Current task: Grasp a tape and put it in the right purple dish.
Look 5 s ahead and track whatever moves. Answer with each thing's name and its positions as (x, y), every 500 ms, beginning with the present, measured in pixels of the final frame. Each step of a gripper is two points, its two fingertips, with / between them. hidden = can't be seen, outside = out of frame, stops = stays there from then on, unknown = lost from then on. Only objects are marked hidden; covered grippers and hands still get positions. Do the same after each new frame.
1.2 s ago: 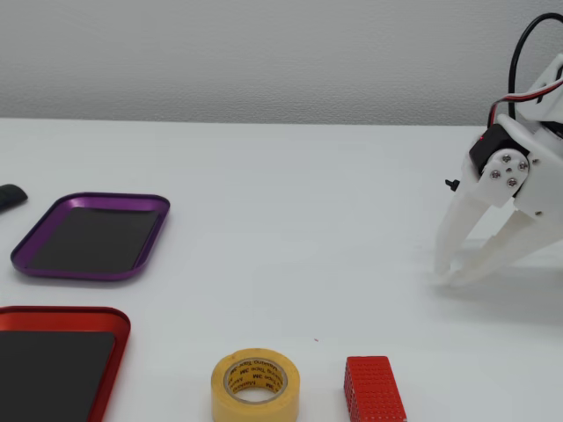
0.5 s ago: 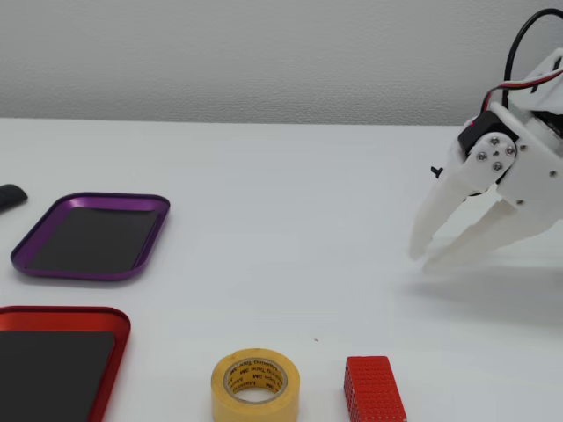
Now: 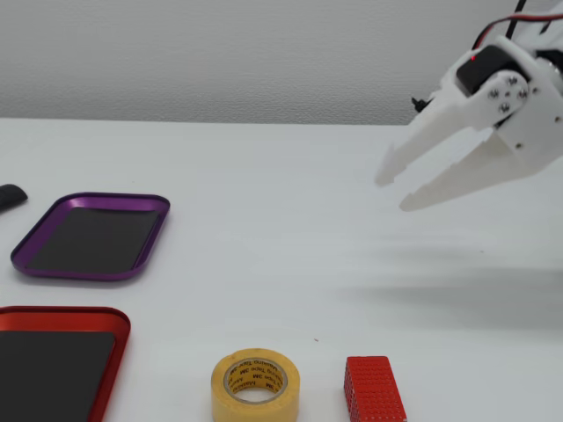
yellow masking tape roll: (255, 390) (255, 390) (259, 390) (270, 389) (281, 388) (267, 226) (234, 114) (190, 125) (141, 149) (104, 185) (86, 210)
white robot gripper: (380, 182)/(404, 207) (312, 263)/(374, 265) (276, 325)/(351, 315) (286, 357)/(341, 351) (296, 389)/(331, 387) (282, 234)/(305, 248) (246, 124)/(259, 150) (200, 132)/(212, 155) (153, 155)/(170, 172) (154, 143)/(193, 162) (174, 123)/(232, 144)

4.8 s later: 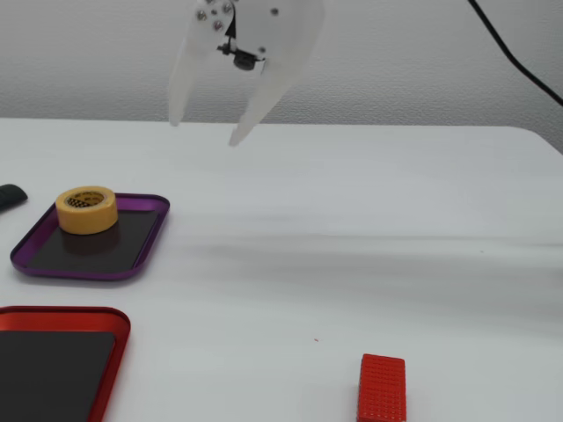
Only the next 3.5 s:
white robot gripper: (174, 123)/(232, 144) outside (394, 104)/(451, 134) (382, 221)/(426, 255) (402, 237)/(433, 263) (427, 252)/(437, 263) stops

